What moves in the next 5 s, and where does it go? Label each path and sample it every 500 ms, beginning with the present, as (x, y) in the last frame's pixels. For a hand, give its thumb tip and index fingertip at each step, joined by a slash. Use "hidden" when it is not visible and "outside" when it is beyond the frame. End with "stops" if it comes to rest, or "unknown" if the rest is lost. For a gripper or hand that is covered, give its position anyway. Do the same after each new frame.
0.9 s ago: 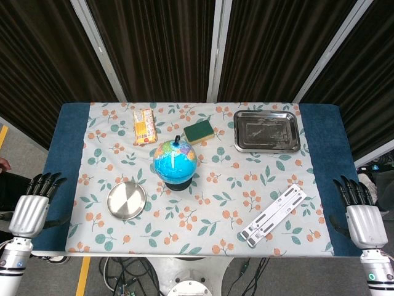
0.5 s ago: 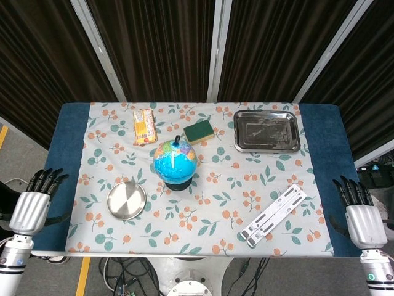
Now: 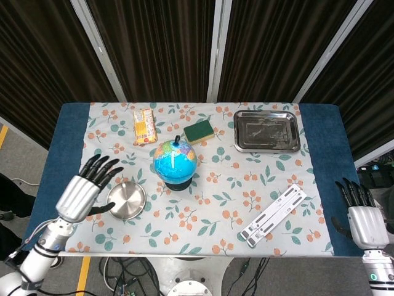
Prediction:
left robot hand: (115, 203)/(124, 168) (160, 202)/(177, 171) (161, 200)/(179, 169) (147, 195)/(159, 162) (158, 200)/(174, 168) (163, 201)/(181, 170) (153, 196)/(168, 164) (135, 189)/(147, 155) (159, 202)/(175, 170) (155, 200)/(170, 167) (135, 195)/(146, 161)

